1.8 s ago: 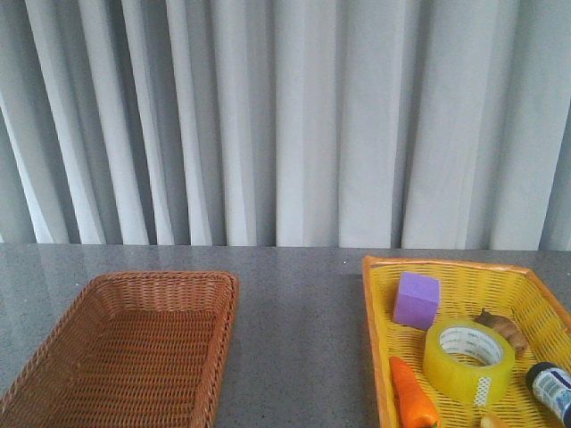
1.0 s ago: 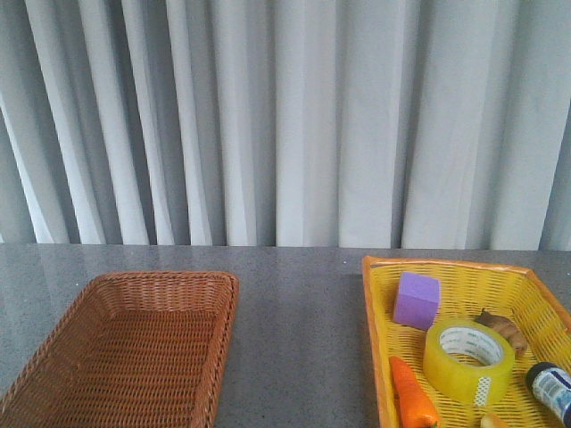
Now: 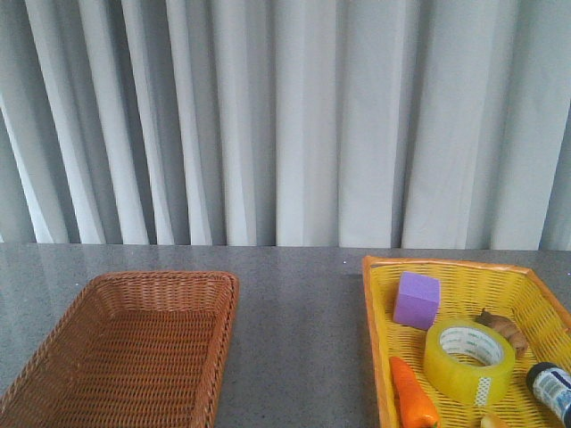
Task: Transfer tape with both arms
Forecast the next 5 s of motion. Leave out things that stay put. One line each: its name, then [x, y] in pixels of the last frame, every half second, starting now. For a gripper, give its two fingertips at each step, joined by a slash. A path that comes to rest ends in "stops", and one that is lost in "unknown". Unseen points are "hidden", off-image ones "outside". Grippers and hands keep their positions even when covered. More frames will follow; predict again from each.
yellow tape roll: [468, 361] [468, 361] [468, 361] [468, 361] [468, 361] [468, 361] [468, 361] [469, 361] [467, 362] [430, 363] [368, 366]
robot's left gripper: outside outside outside outside outside outside/[4, 266] outside/[5, 288] outside/[5, 295] stops
robot's right gripper: outside outside outside outside [526, 327]/outside [508, 294]/[554, 294] [476, 316]/[511, 316] [482, 350]/[516, 349] [486, 362]/[507, 361] [492, 333]/[507, 333] [388, 239]/[401, 237]

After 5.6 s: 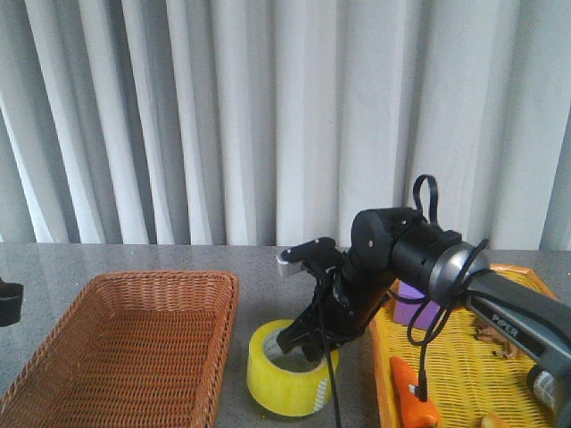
yellow tape roll: [293, 368] [294, 380] [294, 382] [294, 382] [294, 382] [294, 382] [294, 381] [292, 381] [291, 380] [224, 305] [156, 229]
robot's left gripper: outside/[4, 300] outside/[4, 300] outside/[4, 300] [27, 305]/[77, 313] [159, 232]/[198, 244] [255, 276]/[285, 290] [255, 344]/[283, 360] [254, 349]/[281, 365] [263, 355]/[274, 361] [276, 238]/[288, 243] [126, 207]/[140, 210]
robot's right gripper: [309, 352]/[320, 347] [300, 349]/[321, 340] [326, 249]/[359, 239] [531, 177]/[564, 176] outside stops

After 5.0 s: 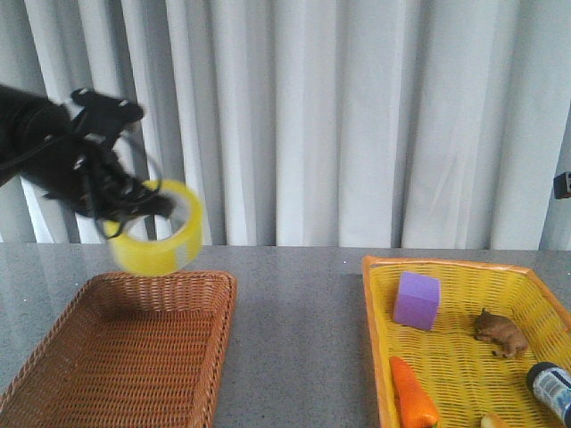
yellow tape roll: [154, 227] [137, 327] [130, 367] stops
robot's left gripper: [123, 209]/[137, 212] [102, 318]/[115, 321] [93, 327]/[125, 333] [73, 204]/[109, 206] outside outside outside outside outside outside outside

